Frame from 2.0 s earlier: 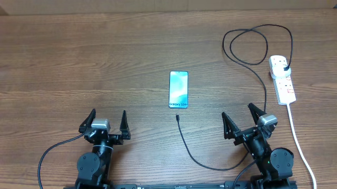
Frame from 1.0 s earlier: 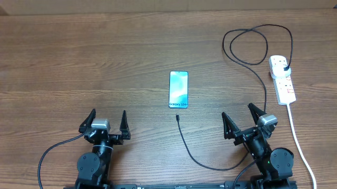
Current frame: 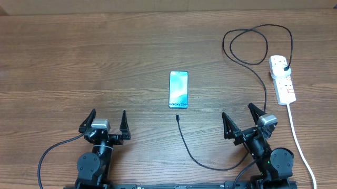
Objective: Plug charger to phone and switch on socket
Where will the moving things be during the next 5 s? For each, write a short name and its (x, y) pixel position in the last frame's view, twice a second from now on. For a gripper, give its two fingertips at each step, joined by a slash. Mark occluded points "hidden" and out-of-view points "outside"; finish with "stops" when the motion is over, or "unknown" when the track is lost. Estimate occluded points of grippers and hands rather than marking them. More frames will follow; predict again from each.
robot's left gripper: (96, 111)/(124, 112) (96, 111)/(124, 112) (96, 111)/(124, 112) (97, 110)/(126, 112) (88, 103)/(121, 108) (109, 63)/(142, 67) (158, 72)/(184, 78) (173, 87)/(173, 87) (167, 80)/(175, 81) (160, 80)/(183, 83) (160, 82)/(183, 85)

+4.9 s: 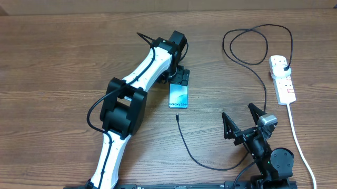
robot's left gripper: (161, 82)/(183, 85) (160, 82)/(182, 85) (160, 82)/(183, 85) (161, 83)/(183, 84) (163, 84)/(186, 86) (165, 83)/(187, 85) (165, 85)/(188, 87) (168, 84)/(191, 86) (168, 86)/(191, 89) (168, 88)/(187, 89) (162, 92)/(181, 90)

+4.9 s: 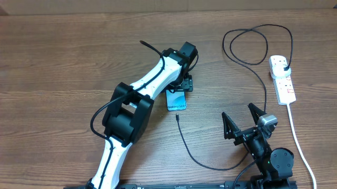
blue-screen Galaxy phone: (175, 92) (163, 92) (158, 92) stops
robot's left gripper: (164, 91)/(183, 90) (147, 92)/(167, 88) (144, 93)/(166, 88) (145, 93)/(168, 89) stops
robot's right gripper: (225, 113)/(249, 105) (225, 113)/(249, 105) (225, 113)/(249, 105) (225, 113)/(249, 105) (225, 113)/(249, 105) (225, 113)/(249, 105) (225, 113)/(249, 105) (225, 113)/(249, 105) (225, 113)/(249, 105) (221, 116)/(245, 105) (241, 109)/(270, 101)

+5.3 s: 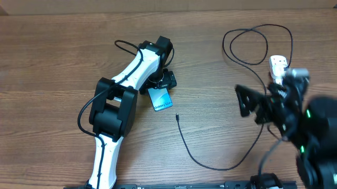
blue-screen Galaxy phone: (158, 92) (159, 92) (161, 91) (163, 91) (166, 90) (170, 92) (176, 96) (176, 97) (176, 98) (175, 95) (173, 89)
robot's left gripper: (148, 94)/(169, 89) (151, 93)/(168, 90) (152, 92)/(170, 90) (153, 91)/(171, 89) (157, 90)/(172, 88) (166, 93)/(180, 91) (171, 98)/(184, 94) (172, 99)/(185, 96) (171, 100)/(189, 94) (171, 100)/(187, 95) (178, 91)/(186, 86)
robot's right gripper: (238, 88)/(267, 84) (208, 91)/(226, 91) (189, 98)/(206, 101) (177, 97)/(196, 99) (177, 97)/(196, 99) (173, 95)/(190, 98) (171, 98)/(183, 101) (174, 102)/(180, 103) (175, 104)/(177, 104) (178, 103)/(178, 103) (176, 95)/(176, 95)

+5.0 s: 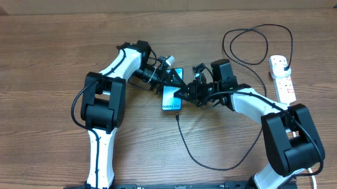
blue-screen Galaxy phone: (173, 89) (173, 80) (171, 73) (170, 69) (170, 67) (170, 67) (168, 75) (163, 87) (161, 93) (159, 97) (158, 99)
robot's left gripper: (178, 91)/(186, 86) (182, 80)/(186, 77) (180, 72)/(182, 70) (176, 67)/(177, 65) (172, 63)/(172, 61) (173, 63)/(174, 63) (172, 70)/(172, 70) (165, 84)/(165, 84) (160, 94)/(160, 94) (159, 93)/(162, 94) (157, 95)/(161, 96)
robot's right gripper: (176, 95)/(176, 95) (176, 88)/(176, 88) (175, 81)/(175, 81) (174, 76)/(174, 76) (174, 74)/(174, 74) (174, 76)/(174, 76) (174, 78)/(175, 80) (185, 92)/(197, 102) (185, 91)/(201, 101) stops

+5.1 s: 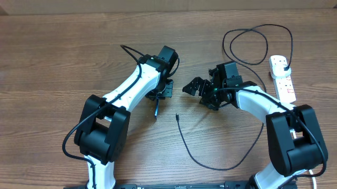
blue-screen Galaxy phone: (158, 99) (158, 100) (163, 99) (153, 83) (153, 85) (153, 86) (155, 88) (159, 90) stops
robot's left gripper: (158, 96)/(160, 96) (158, 97)/(158, 97) (165, 95)/(165, 95) (155, 81)/(156, 81) (156, 83)/(156, 83) (156, 83)/(156, 83) (159, 86)/(159, 86) (163, 88)/(163, 88) stops
robot's right gripper: (185, 90)/(201, 101) (185, 90)/(201, 101) (185, 90)/(201, 101) (185, 90)/(201, 101) (185, 90)/(201, 101) (185, 90)/(201, 101) (185, 90)/(201, 101) (185, 90)/(201, 101) (185, 90)/(201, 101) (185, 89)/(201, 99) (188, 102)/(196, 106)

